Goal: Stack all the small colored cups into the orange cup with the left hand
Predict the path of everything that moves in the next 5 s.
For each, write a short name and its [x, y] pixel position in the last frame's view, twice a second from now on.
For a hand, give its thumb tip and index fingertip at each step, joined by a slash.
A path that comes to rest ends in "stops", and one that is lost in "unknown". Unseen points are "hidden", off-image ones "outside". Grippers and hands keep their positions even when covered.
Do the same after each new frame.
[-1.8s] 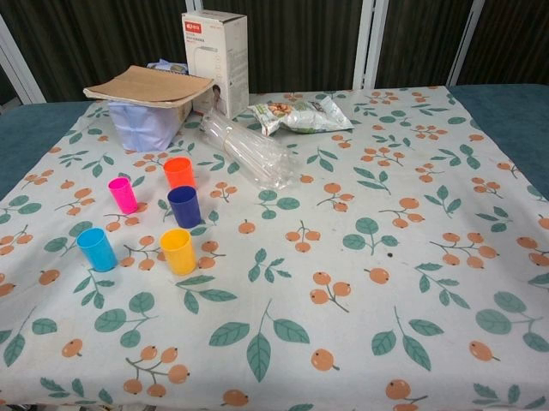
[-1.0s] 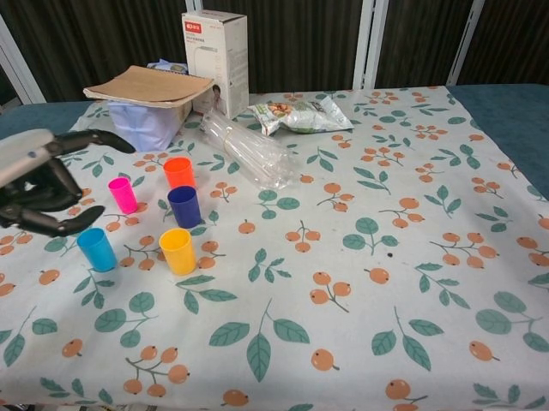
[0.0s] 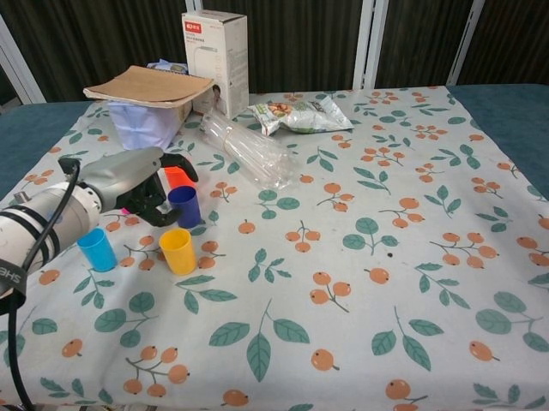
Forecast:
dark blue cup: [184, 207] [185, 203] [173, 167] [167, 149] [174, 166] [178, 175] stops
yellow cup: [178, 252] [178, 252] [178, 252] [178, 252] [178, 252] [178, 252] [178, 252] [178, 252] [180, 238] [175, 182] [168, 135]
left robot hand: [180, 212]/[196, 180] [182, 206]/[195, 182] [171, 169]/[181, 149] [165, 151]/[174, 131] [169, 163]/[179, 127] [182, 180]/[198, 123] [183, 220]/[205, 167] [174, 262]/[198, 228] [175, 244]/[192, 218] [171, 186]/[183, 163] [167, 137]/[172, 116]

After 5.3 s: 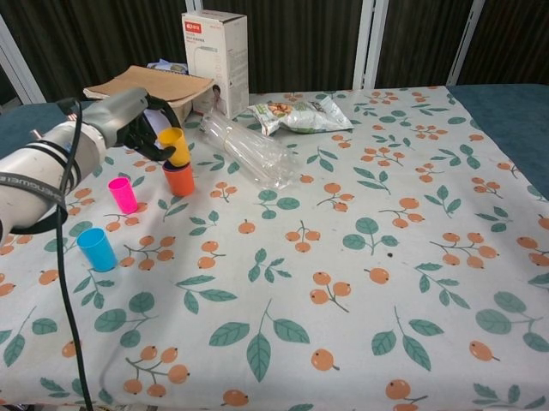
yellow cup: [174, 147] [175, 158] [178, 173] stops
light blue cup: [97, 250] [97, 250] [97, 250] [97, 250] [97, 250] [99, 244] [136, 162] [169, 137] [178, 146] [175, 157] [178, 171]
left robot hand: [174, 149]/[178, 129] [174, 161]/[180, 141] [150, 188]/[167, 132] [105, 235]/[133, 184] [88, 255]/[111, 222] [95, 251]/[110, 230] [135, 169]/[146, 148] [172, 141]/[177, 123] [180, 151]/[186, 133] [173, 159]/[181, 134] [154, 172]/[168, 119]

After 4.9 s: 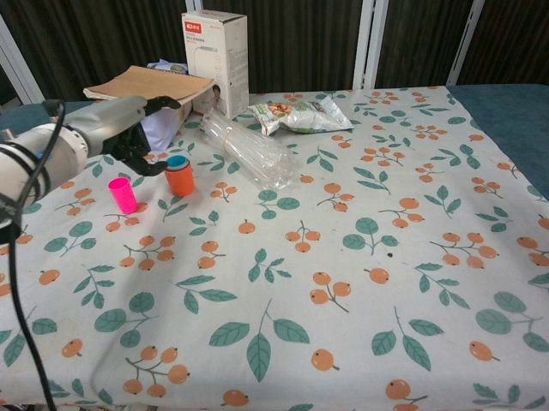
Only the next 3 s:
pink cup: [124, 195] [124, 195] [124, 195] [129, 185] [154, 140] [164, 144] [167, 152]
left robot hand: [166, 164]/[179, 106] [116, 197]/[133, 163] [121, 203]/[133, 177] [125, 188]/[131, 169] [149, 144]/[154, 124] [161, 147]/[165, 128] [163, 156]/[167, 136]

